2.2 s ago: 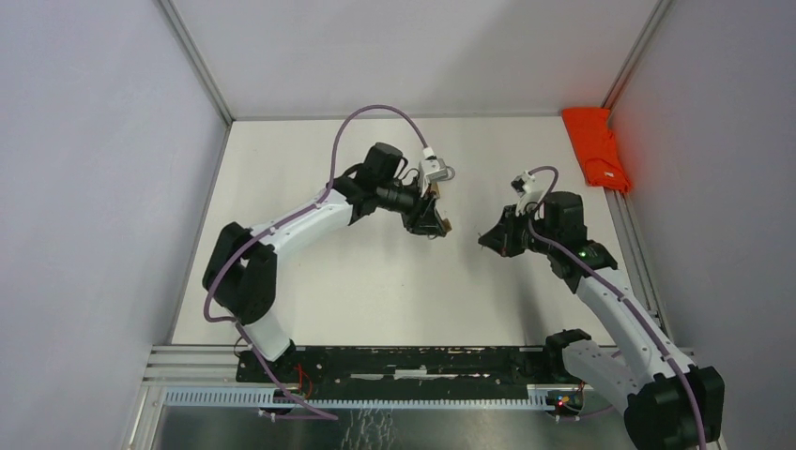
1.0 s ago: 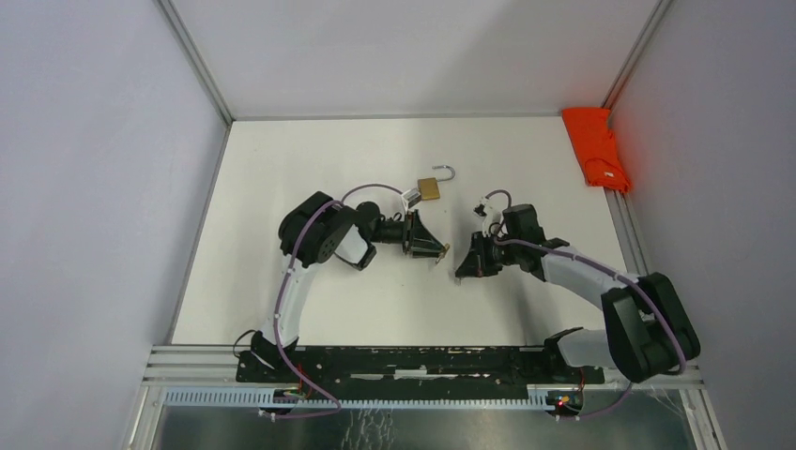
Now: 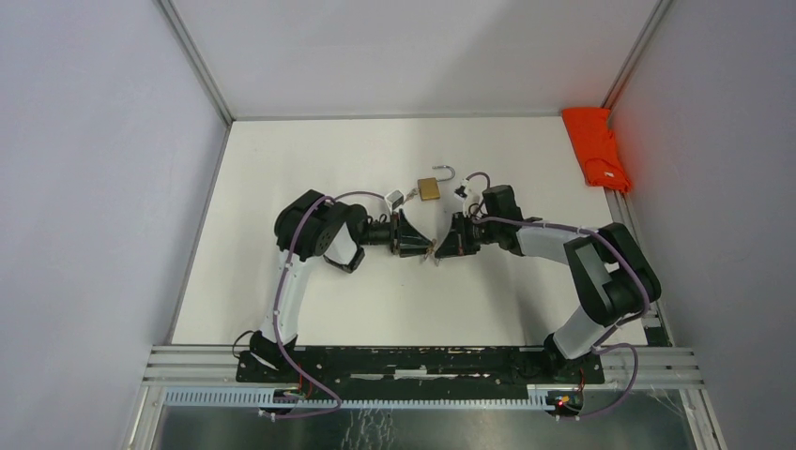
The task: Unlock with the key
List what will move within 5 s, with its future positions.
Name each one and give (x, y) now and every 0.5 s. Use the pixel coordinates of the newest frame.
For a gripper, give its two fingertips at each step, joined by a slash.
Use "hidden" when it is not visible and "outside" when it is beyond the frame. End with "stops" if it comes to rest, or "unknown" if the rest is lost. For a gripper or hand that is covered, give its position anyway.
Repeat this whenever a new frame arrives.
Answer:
brass padlock: (428, 251) (426, 251) (424, 252) (422, 251) hidden hidden (410, 301) (413, 297) (416, 294) (416, 288) (419, 268)
small silver key: (437, 259) (434, 258) (433, 257) (447, 227) (460, 213) (461, 218) (441, 251) (434, 271) (429, 290) (426, 290) (429, 297)
robot's left gripper: (433, 250)/(433, 245) (431, 249)/(432, 243) (430, 246)/(430, 245) (433, 246)/(433, 245) (467, 191)/(469, 193) (401, 218)/(402, 221) (414, 301)/(412, 305) (420, 308)/(419, 312) (422, 304)/(421, 307) (420, 297)/(419, 300) (417, 282)/(417, 286)
robot's right gripper: (436, 254)/(436, 254) (429, 248)/(429, 248) (427, 250)/(427, 250) (449, 228)/(449, 228) (468, 211)/(468, 211) (459, 217)/(459, 217) (436, 249)/(436, 249) (437, 283)/(437, 283) (430, 289)/(430, 289) stops

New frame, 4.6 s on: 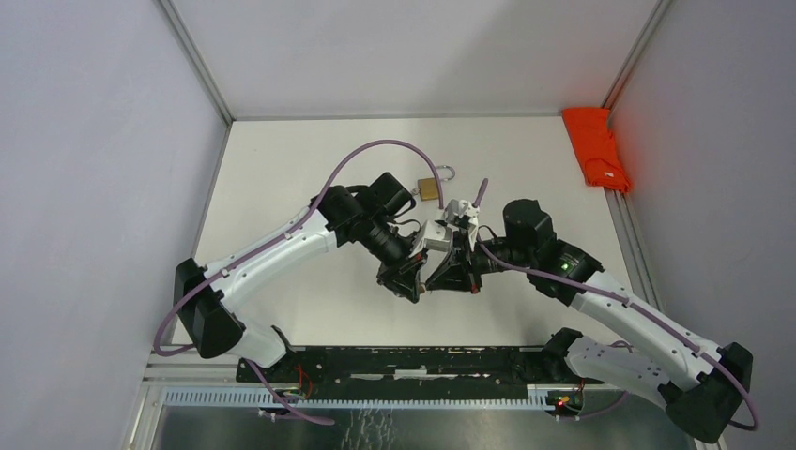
brass padlock: (415, 287) (419, 265) (423, 243) (423, 245) (424, 247) (424, 250) (416, 262) hidden hidden hidden hidden
small silver key: (425, 290) (430, 298) (434, 307) (434, 284) (434, 260) (447, 246) (480, 217) (491, 209) (488, 211) stops
robot's left gripper: (419, 295)/(418, 299) (417, 282)/(417, 286) (430, 247)/(430, 251) (433, 241)/(433, 244) (436, 249)/(437, 252) (438, 249)/(439, 252) (425, 268)/(427, 270) (429, 258)/(432, 260) (429, 258)/(431, 260) (423, 263)/(427, 267) (421, 270)/(421, 270)
robot's right gripper: (426, 286)/(426, 286) (423, 289)/(423, 289) (435, 310)/(435, 310) (433, 285)/(433, 285) (434, 258)/(434, 258) (441, 243)/(441, 243) (479, 214)/(479, 214) (492, 211)/(492, 211) (489, 212)/(489, 212) stops

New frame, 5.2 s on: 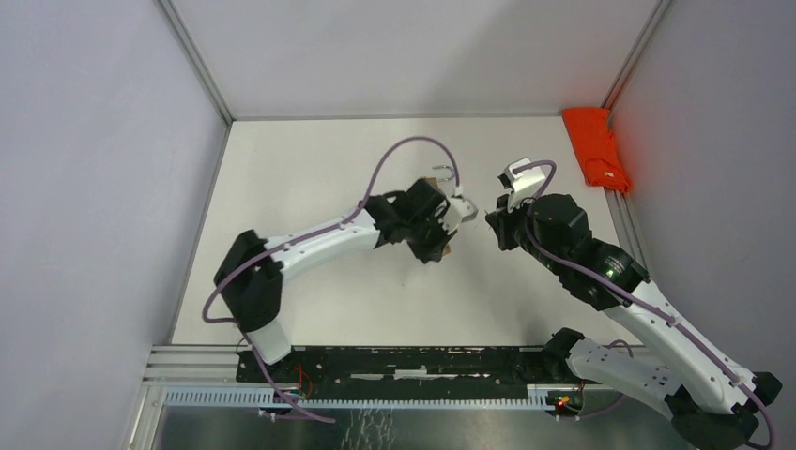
brass padlock: (440, 250) (429, 260) (419, 271) (410, 281) (409, 285) stops
small silver key: (486, 214) (460, 250) (441, 276) (439, 281) (434, 280) (430, 280) (432, 289) stops
robot's left gripper: (439, 257)/(439, 257) (429, 268)/(429, 268) (415, 273)/(415, 273) (409, 288)/(409, 288) (408, 295)/(408, 295) stops
robot's right gripper: (488, 214)/(488, 214) (463, 237)/(463, 237) (440, 285)/(440, 285) (441, 281)/(441, 281) (433, 278)/(433, 278) (433, 279)/(433, 279) (434, 289)/(434, 289) stops

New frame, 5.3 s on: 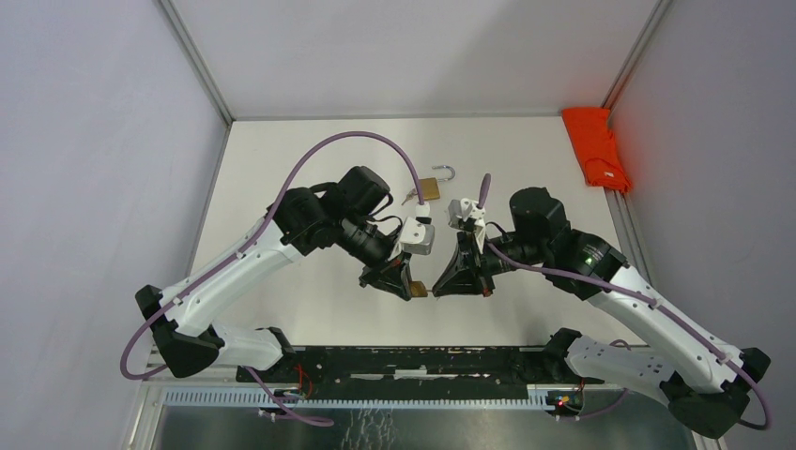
brass padlock: (413, 288) (413, 289) (412, 290) (411, 291) (411, 292) (412, 293) (422, 278) (432, 263) (436, 257) stops
small silver key: (432, 292) (431, 292) (429, 291) (429, 292) (428, 294) (424, 290) (442, 266) (461, 242) (460, 243) (459, 248) (456, 250)
robot's left gripper: (412, 295)/(412, 296) (410, 296)/(410, 297) (410, 297)/(410, 297) (410, 299)/(410, 299) (409, 300)/(409, 301) (409, 302)/(409, 302) (429, 283)/(429, 283) (434, 270)/(433, 270) (440, 262)/(440, 262) stops
robot's right gripper: (433, 291)/(433, 291) (431, 290)/(431, 290) (429, 288)/(429, 288) (429, 292)/(429, 292) (428, 292)/(428, 292) (421, 284)/(421, 284) (425, 271)/(425, 271) (457, 230)/(457, 230) (465, 228)/(465, 228) (461, 237)/(461, 237) (451, 238)/(451, 238)

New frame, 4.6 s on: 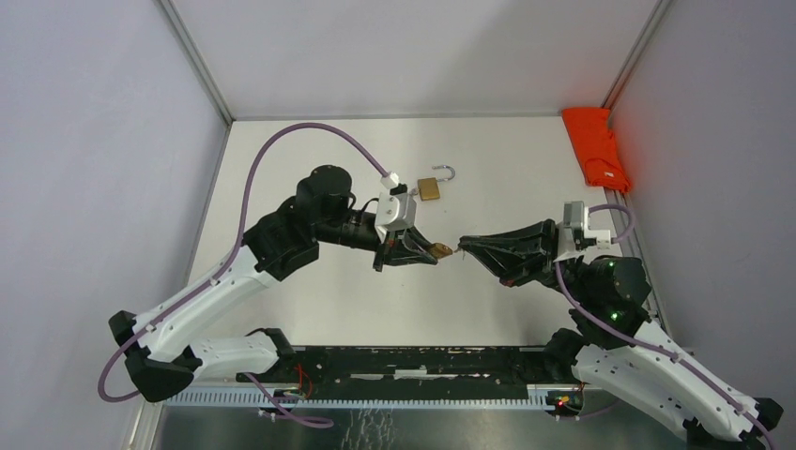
brass padlock: (435, 251) (435, 252) (435, 252) (435, 252) (434, 252) (431, 251) (428, 250) (425, 255) (423, 262) (421, 265) (418, 264)
small silver key: (459, 250) (455, 250) (451, 249) (450, 247) (449, 246) (447, 246) (446, 246) (442, 254) (441, 260) (436, 263) (431, 263)
robot's left gripper: (439, 257)/(439, 257) (438, 257)/(438, 258) (438, 259)/(438, 259) (437, 259)/(437, 260) (437, 259)/(437, 259) (435, 257)/(435, 257) (433, 254)/(433, 254) (428, 264)/(428, 264) (425, 269)/(425, 270) (425, 274)/(425, 274) (420, 274)/(420, 274)
robot's right gripper: (458, 238)/(458, 238) (450, 237)/(450, 237) (448, 235)/(448, 235) (447, 235)/(447, 235) (446, 236)/(446, 236) (442, 236)/(442, 236) (443, 240)/(443, 240) (439, 251)/(439, 251) (438, 257)/(438, 257) (432, 261)/(432, 261) (423, 264)/(423, 264)

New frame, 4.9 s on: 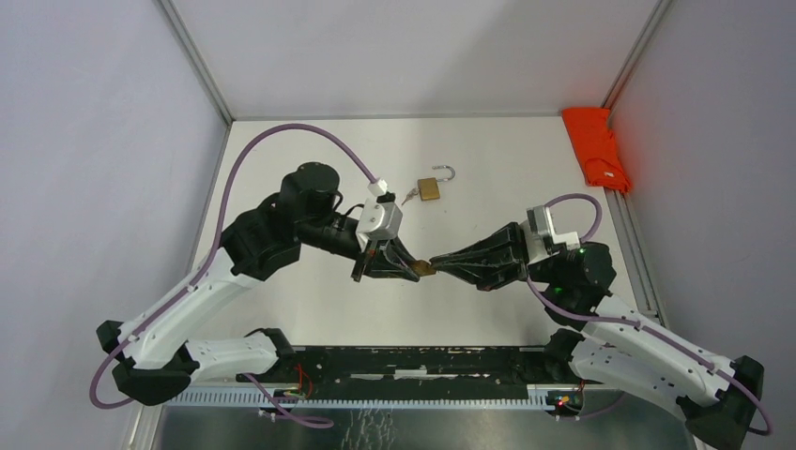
brass padlock: (418, 266) (416, 258) (417, 251) (420, 245) (423, 239) (407, 245) (408, 241) (412, 232) (412, 223) (408, 228) (409, 234)
small silver key: (432, 265) (429, 256) (430, 248) (433, 240) (436, 233) (422, 238) (423, 235) (426, 227) (427, 216) (422, 221) (424, 228)
robot's left gripper: (422, 274)/(422, 274) (417, 270)/(417, 271) (425, 249)/(425, 249) (433, 227)/(433, 228) (423, 243)/(423, 243) (406, 250)/(406, 250) (407, 246)/(407, 247) (414, 240)/(414, 240) (413, 228)/(413, 229) (409, 234)/(409, 234) (409, 242)/(409, 242)
robot's right gripper: (427, 263)/(427, 263) (407, 263)/(406, 259) (403, 260)/(406, 229) (438, 224)/(454, 203) (435, 218)/(445, 203) (429, 242)/(433, 230) (436, 209)/(436, 209) (419, 216)/(419, 216) (429, 212)/(429, 212) (458, 198)/(462, 196) (421, 232)/(421, 232)

